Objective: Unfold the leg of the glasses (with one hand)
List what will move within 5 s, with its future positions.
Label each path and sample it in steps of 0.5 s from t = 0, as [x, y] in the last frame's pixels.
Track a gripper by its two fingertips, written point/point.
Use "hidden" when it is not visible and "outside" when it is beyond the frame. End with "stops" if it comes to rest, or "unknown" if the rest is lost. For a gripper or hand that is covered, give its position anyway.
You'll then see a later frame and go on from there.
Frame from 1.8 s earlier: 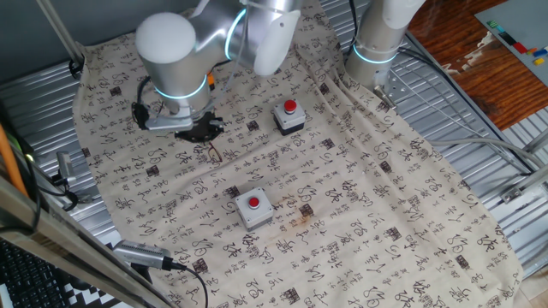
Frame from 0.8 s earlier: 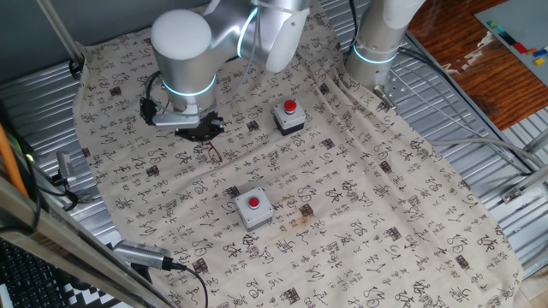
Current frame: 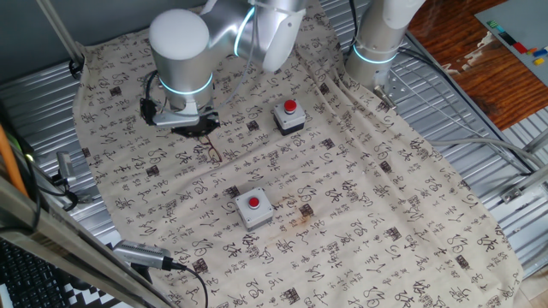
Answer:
gripper: [198, 138]/[198, 138] [197, 134]/[197, 134] [197, 132]/[197, 132] [198, 131]/[198, 131] [199, 130]/[199, 130] [199, 130]/[199, 130] [198, 129]/[198, 129] [200, 128]/[200, 128] [199, 129]/[199, 129] [194, 134]/[194, 134] [187, 133]/[187, 133]

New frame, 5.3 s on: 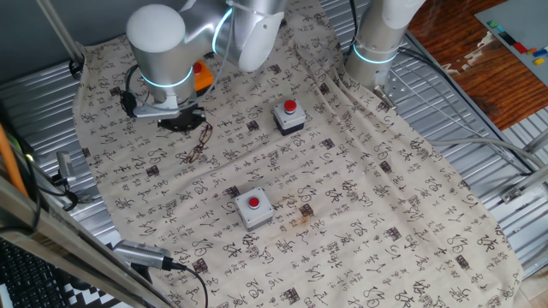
gripper: [186, 133]/[186, 133] [190, 130]/[190, 130] [196, 126]/[196, 126] [200, 125]/[200, 125] [200, 126]/[200, 126] [200, 127]/[197, 127] [206, 129]/[192, 129] [211, 133]/[197, 133] [212, 134]/[198, 131] [208, 133]/[195, 127] [200, 132]/[187, 127]

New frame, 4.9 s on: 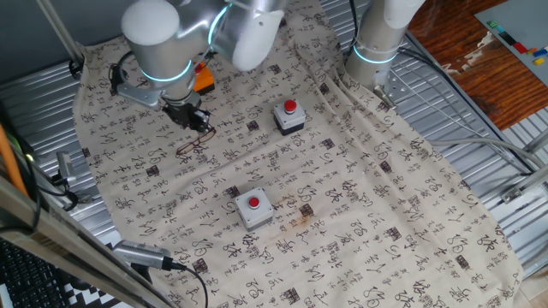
gripper: [200, 132]/[187, 127] [197, 139]/[185, 134] [199, 141]/[187, 137] [198, 143]/[186, 139] [198, 143]/[186, 139] [198, 144]/[187, 139] [198, 144]/[187, 139] [197, 146]/[191, 143] [200, 149]/[195, 146] [203, 148]/[199, 147] [201, 148]/[201, 147]

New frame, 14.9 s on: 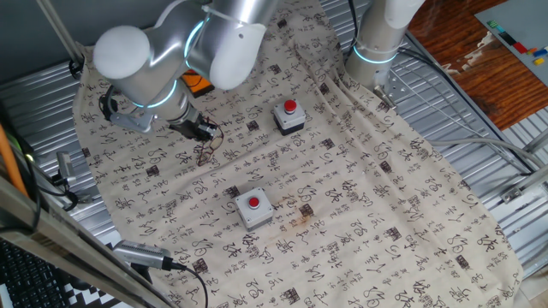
gripper: [205, 140]/[205, 140] [206, 140]/[206, 139] [206, 139]/[205, 139] [205, 136]/[204, 136] [204, 137]/[204, 137] [205, 137]/[203, 137] [210, 139]/[198, 135] [210, 140]/[191, 135] [208, 136]/[195, 133] [207, 137]/[196, 134] [200, 136]/[200, 136]

